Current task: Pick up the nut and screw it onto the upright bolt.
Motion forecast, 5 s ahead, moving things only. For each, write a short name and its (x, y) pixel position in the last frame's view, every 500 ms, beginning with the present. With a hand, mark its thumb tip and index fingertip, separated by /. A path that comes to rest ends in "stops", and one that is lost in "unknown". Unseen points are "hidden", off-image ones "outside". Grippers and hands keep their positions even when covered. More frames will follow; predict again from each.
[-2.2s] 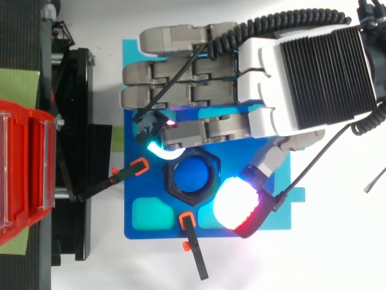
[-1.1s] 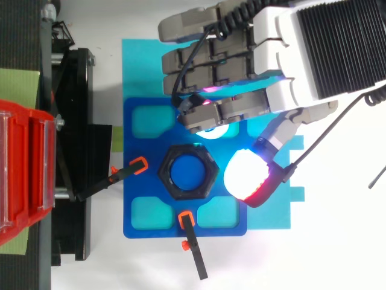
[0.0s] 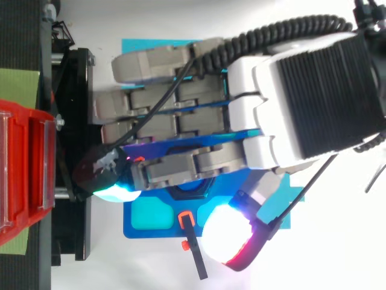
five-fingered robot hand: (220, 240)/(111, 188) (214, 226)/(128, 181) (215, 212)/(140, 167) (216, 203)/(150, 156) (218, 195)/(160, 148) (220, 188)/(169, 139) (228, 185)/(167, 130) (234, 182)/(163, 121) (223, 197)/(135, 135) (211, 216)/(127, 155) (212, 212)/(142, 153)

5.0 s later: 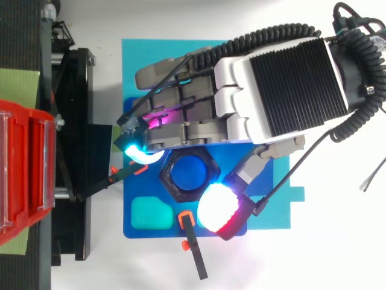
five-fingered robot hand: (212, 212)/(142, 153) (215, 207)/(145, 147) (215, 205)/(148, 146) (217, 201)/(160, 140) (221, 198)/(174, 140) (226, 200)/(159, 144) (224, 214)/(125, 154) (219, 244)/(115, 184) (220, 226)/(129, 170) (220, 220)/(139, 164) (221, 207)/(150, 149)

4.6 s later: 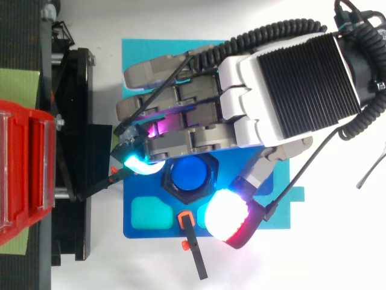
five-fingered robot hand: (220, 219)/(141, 163) (222, 204)/(152, 146) (223, 196)/(163, 139) (227, 184)/(176, 129) (234, 174)/(171, 117) (230, 196)/(131, 139) (223, 213)/(127, 159) (221, 211)/(137, 157) (221, 203)/(152, 152) (222, 194)/(162, 144) (225, 183)/(169, 132)

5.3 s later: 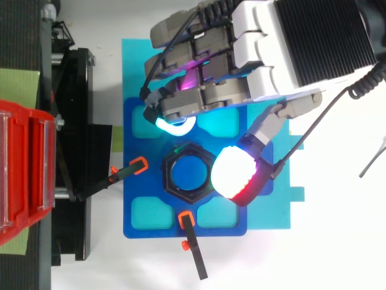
five-fingered robot hand: (227, 177)/(174, 125) (226, 206)/(155, 146) (217, 223)/(144, 168) (215, 221)/(144, 168) (214, 215)/(147, 162) (214, 210)/(150, 156) (223, 189)/(157, 137) (233, 168)/(164, 118) (229, 178)/(142, 127) (224, 204)/(138, 155) (219, 208)/(136, 159)

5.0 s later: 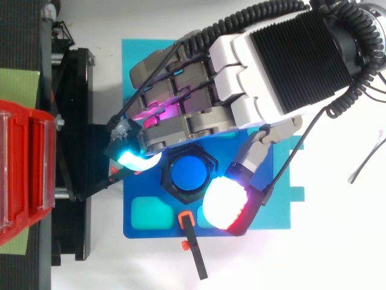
five-fingered robot hand: (219, 208)/(136, 159) (219, 204)/(138, 156) (220, 199)/(145, 152) (220, 199)/(151, 151) (230, 172)/(152, 125) (238, 149)/(151, 103) (225, 183)/(138, 135) (218, 211)/(136, 166) (219, 215)/(139, 168) (223, 205)/(150, 156) (232, 191)/(163, 142)

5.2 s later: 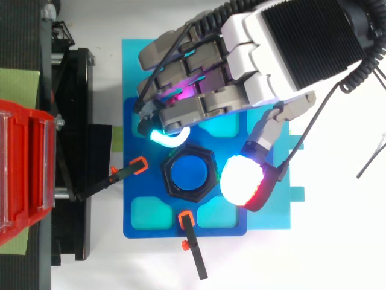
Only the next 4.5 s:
five-fingered robot hand: (236, 185)/(168, 137) (236, 185)/(144, 136) (222, 231)/(128, 182) (216, 244)/(125, 194) (219, 226)/(139, 175) (226, 199)/(157, 148) (238, 165)/(171, 114) (244, 161)/(149, 112) (239, 184)/(141, 137) (233, 206)/(133, 163)

